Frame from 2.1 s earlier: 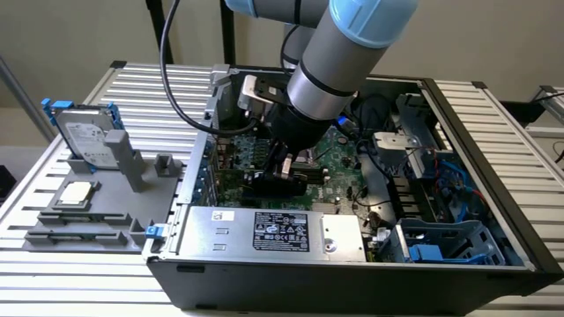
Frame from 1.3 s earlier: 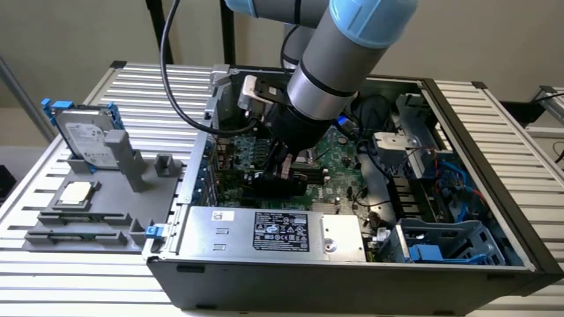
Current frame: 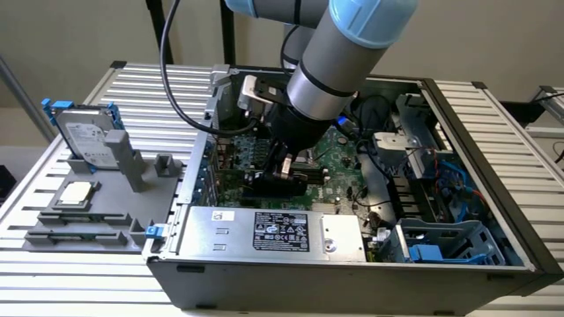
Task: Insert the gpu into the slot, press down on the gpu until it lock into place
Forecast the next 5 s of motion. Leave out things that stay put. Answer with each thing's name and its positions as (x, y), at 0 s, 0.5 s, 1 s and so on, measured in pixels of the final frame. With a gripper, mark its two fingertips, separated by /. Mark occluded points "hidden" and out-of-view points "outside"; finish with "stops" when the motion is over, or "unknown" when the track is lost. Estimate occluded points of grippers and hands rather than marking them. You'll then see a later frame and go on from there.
gripper: (266, 174)/(265, 182) (266, 171)/(265, 182) (266, 163)/(265, 174) (269, 161)/(268, 172) (267, 158)/(266, 170) (269, 156)/(268, 166) (268, 161)/(267, 162) (267, 161)/(267, 161) (267, 161)/(267, 161) (267, 161)/(267, 161) (262, 162)/(262, 162)

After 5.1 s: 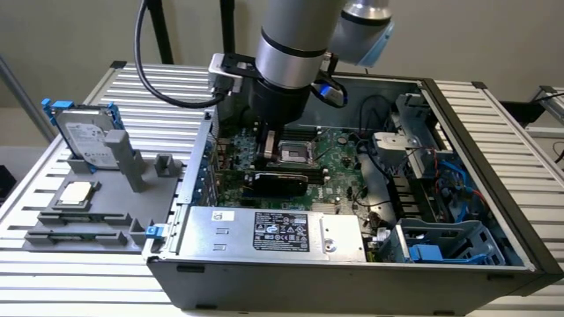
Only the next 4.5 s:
gripper: (261, 163)/(261, 163) (260, 165)/(260, 166) (261, 168)/(261, 168) (260, 168)/(260, 169) (260, 170)/(260, 170) (259, 172)/(259, 172) (259, 170)/(259, 171) (258, 165)/(258, 165) (252, 165)/(252, 165) (245, 165)/(245, 165)

